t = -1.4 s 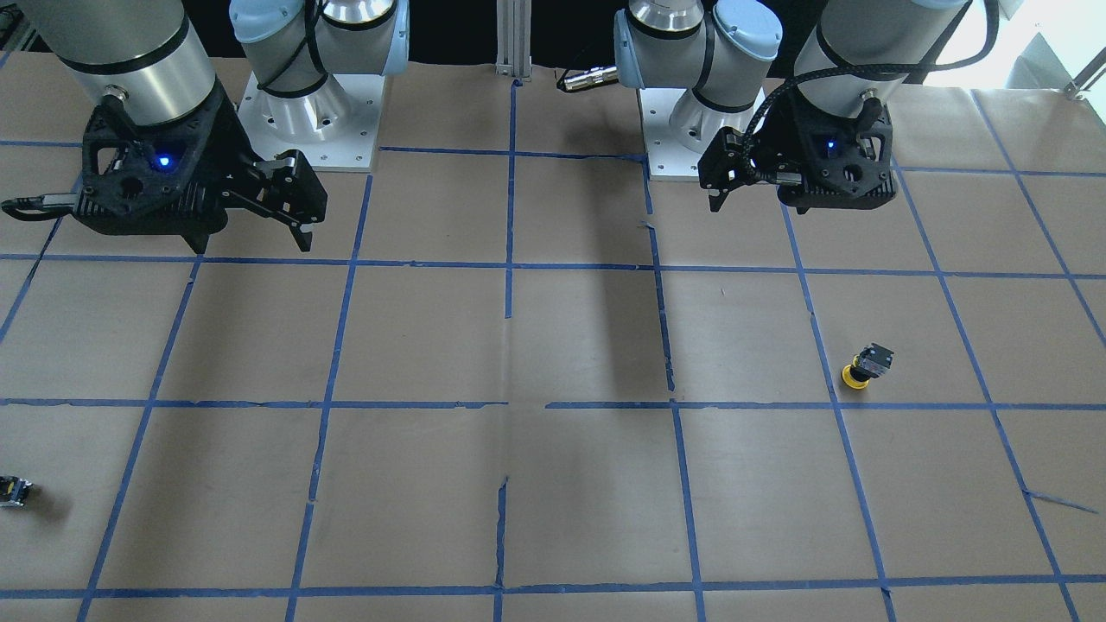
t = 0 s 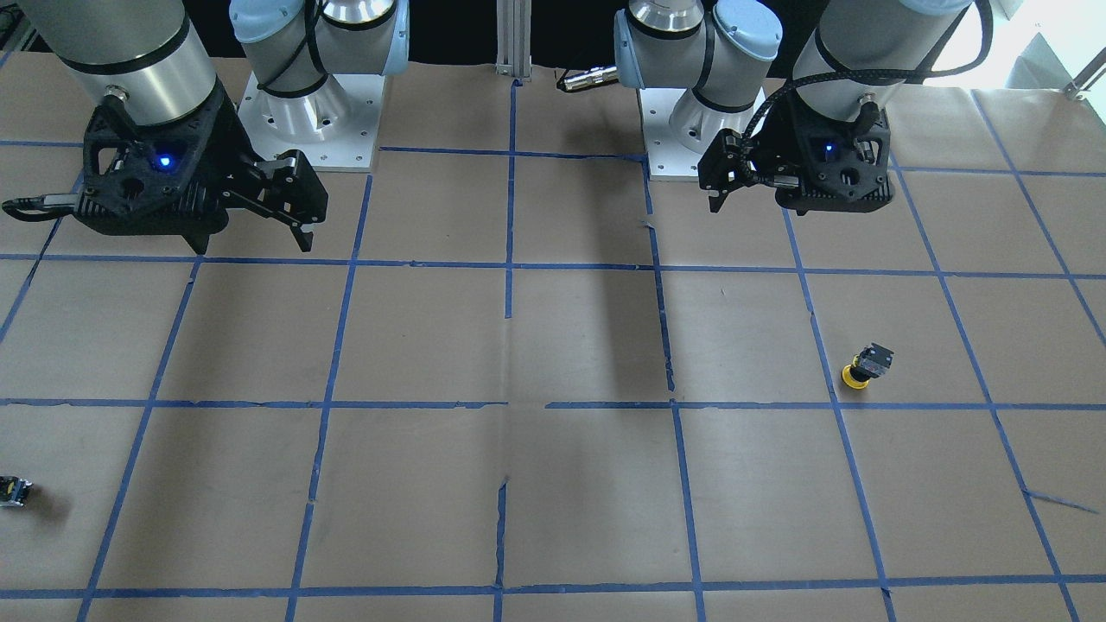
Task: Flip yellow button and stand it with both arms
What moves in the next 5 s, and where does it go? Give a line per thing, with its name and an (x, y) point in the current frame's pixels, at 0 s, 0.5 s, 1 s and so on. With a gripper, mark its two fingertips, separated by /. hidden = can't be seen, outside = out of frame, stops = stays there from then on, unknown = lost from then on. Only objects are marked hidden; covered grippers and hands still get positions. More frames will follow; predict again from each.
robot's left gripper: (792, 211)/(714, 208) (792, 213)/(714, 210) (792, 214)/(714, 211) (793, 212)/(714, 209) (813, 239)/(734, 238) (911, 313)/(841, 323) (970, 346)/(916, 365) (934, 341)/(890, 366) (907, 340)/(872, 373) (898, 346)/(866, 381) (896, 347)/(864, 383)

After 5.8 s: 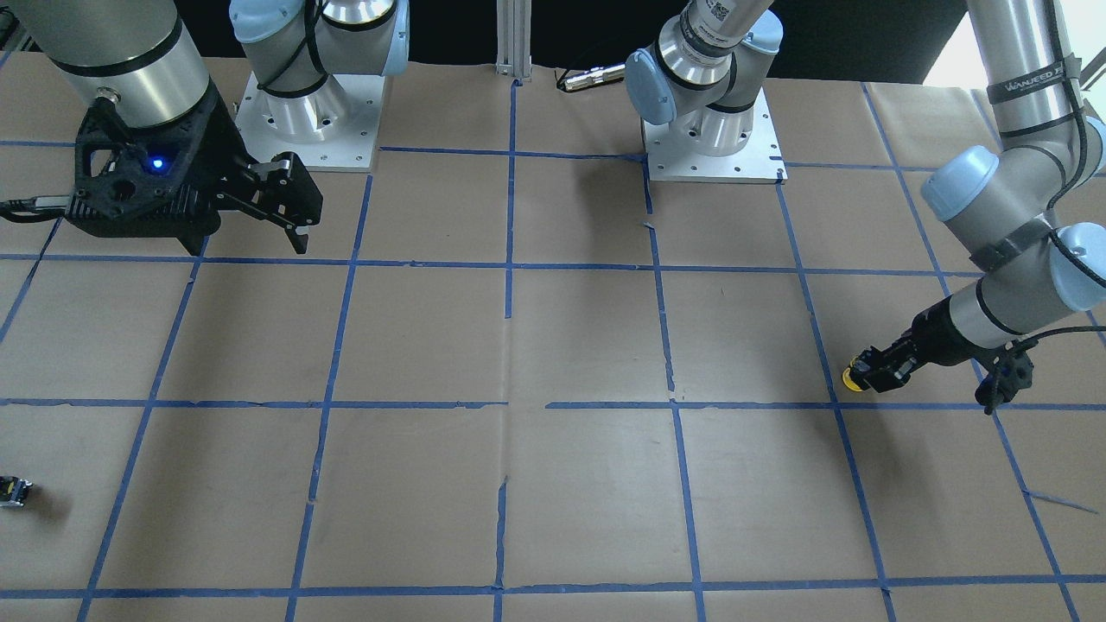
yellow push button: (868, 370) (867, 371) (866, 373) (768, 343) (668, 313) (577, 282) (487, 252) (443, 224) (433, 211) (425, 202) (422, 196)
robot's left gripper: (881, 360)/(857, 387) (873, 367)/(862, 379) (870, 363)/(857, 374) (805, 344)/(795, 357) (686, 305)/(681, 321) (555, 264)/(551, 283) (485, 240)/(483, 260) (457, 220)/(456, 241) (449, 203)/(448, 225) (441, 196)/(439, 218) (440, 194)/(438, 215)
robot's right gripper: (301, 246)/(207, 248) (302, 246)/(208, 247) (291, 250)/(197, 251) (240, 247)/(156, 242) (163, 201)/(110, 191) (191, 138)/(176, 134) (237, 155)/(249, 145) (327, 185)/(339, 167) (398, 235)/(401, 204) (410, 235)/(411, 206) (421, 217)/(420, 204)

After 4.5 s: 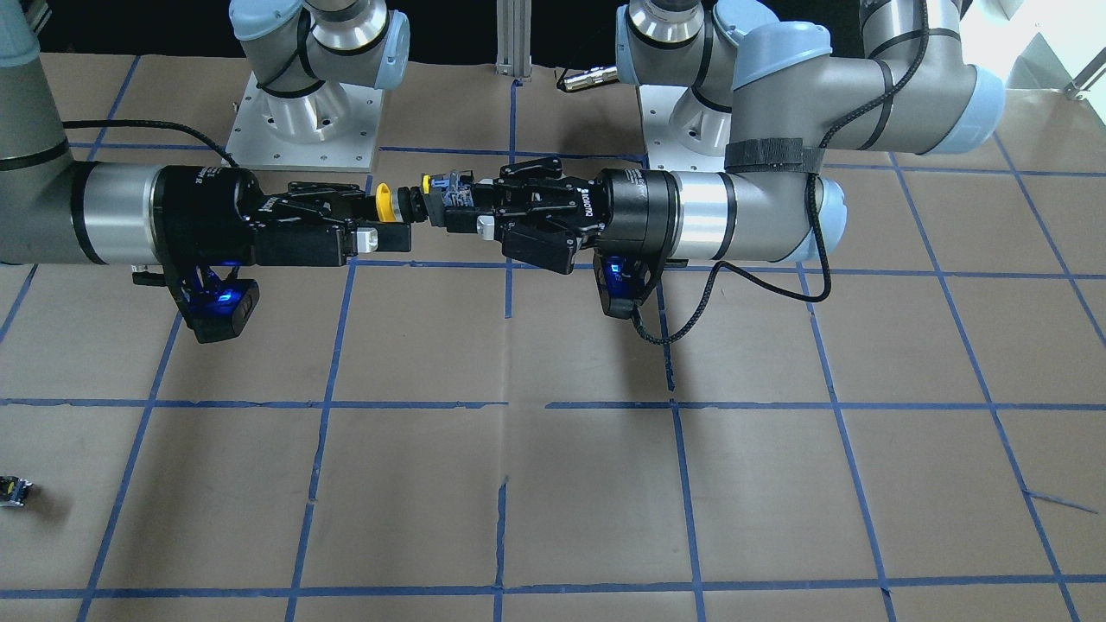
yellow push button: (425, 202) (422, 196) (406, 199) (354, 225) (301, 251) (245, 281) (167, 315) (73, 345) (51, 342) (53, 327) (61, 322)
robot's left gripper: (441, 196)/(439, 218) (440, 194)/(438, 215) (442, 187)/(439, 217) (465, 155)/(459, 214) (573, 228)/(547, 272) (738, 278)/(683, 306) (853, 256)/(775, 277) (850, 232)/(768, 244) (842, 230)/(759, 231) stops
robot's right gripper: (410, 235)/(411, 206) (421, 217)/(420, 204) (420, 215)/(419, 204) (395, 219)/(395, 208) (323, 248)/(315, 244) (245, 298)/(223, 298) (151, 333)/(124, 333) (72, 358)/(44, 361) (63, 336)/(36, 342) (66, 325)/(39, 331) (70, 323)/(44, 329)

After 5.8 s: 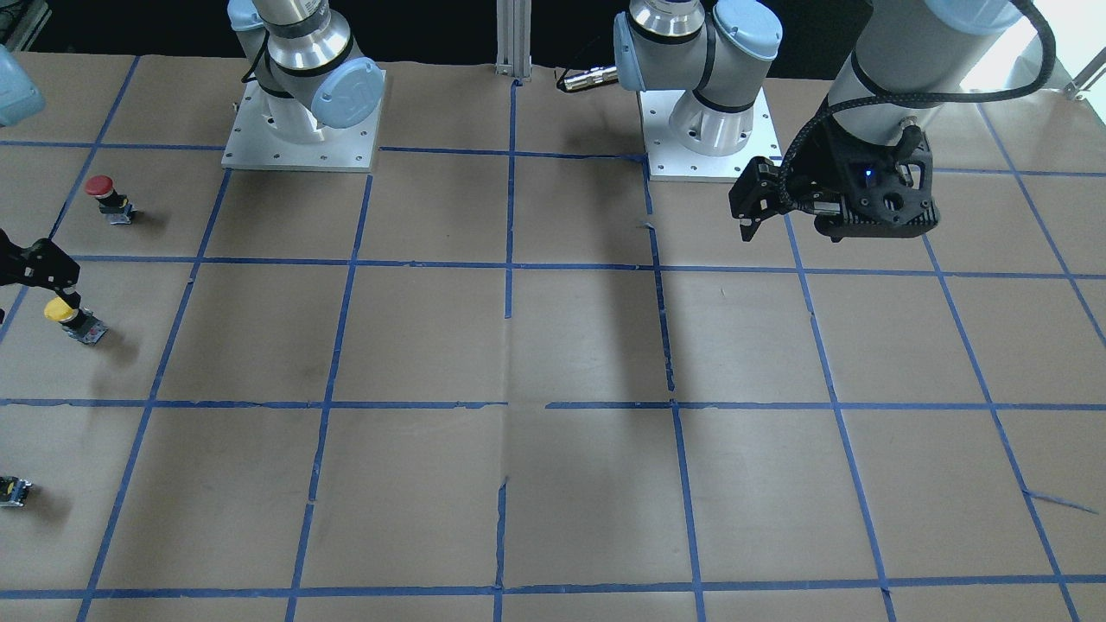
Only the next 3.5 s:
robot's right gripper: (77, 307)/(14, 319) (28, 276)/outside (15, 226)/outside (204, 193)/(115, 203) (325, 202)/(235, 204) stops

